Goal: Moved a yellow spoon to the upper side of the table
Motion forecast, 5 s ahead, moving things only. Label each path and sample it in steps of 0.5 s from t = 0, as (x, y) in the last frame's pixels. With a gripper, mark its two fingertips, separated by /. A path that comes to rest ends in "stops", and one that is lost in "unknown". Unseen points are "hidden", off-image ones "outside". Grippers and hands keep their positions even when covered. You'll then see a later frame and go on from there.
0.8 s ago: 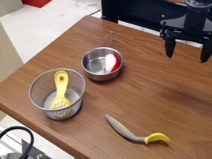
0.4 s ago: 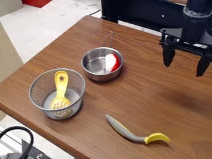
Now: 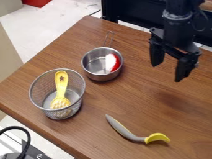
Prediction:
yellow and gray spoon: (136, 134) (136, 134) (136, 134) (136, 134) (136, 134) (136, 135) (136, 135) (144, 123) (157, 103) (149, 89) (133, 83)
black robot gripper: (154, 66)/(178, 82) (158, 88)/(163, 109) (148, 107)/(138, 129) (137, 115)/(121, 136) (130, 129)/(112, 151) (129, 132)/(117, 148) (129, 135)/(122, 145) (138, 126)/(134, 133) (153, 109)/(151, 116) (146, 96)/(145, 103) (127, 89)/(131, 95)

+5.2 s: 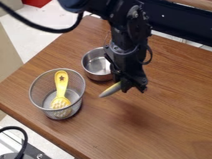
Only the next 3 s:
yellow and gray spoon: (127, 82) (131, 79) (146, 71) (161, 64) (167, 62) (162, 64) (162, 65)
black robot gripper: (119, 86)/(126, 93) (123, 85)/(132, 90) (138, 79)/(148, 83) (154, 72)/(164, 75) (160, 69)/(170, 72) (154, 71)/(170, 75) (151, 71)/(175, 77)

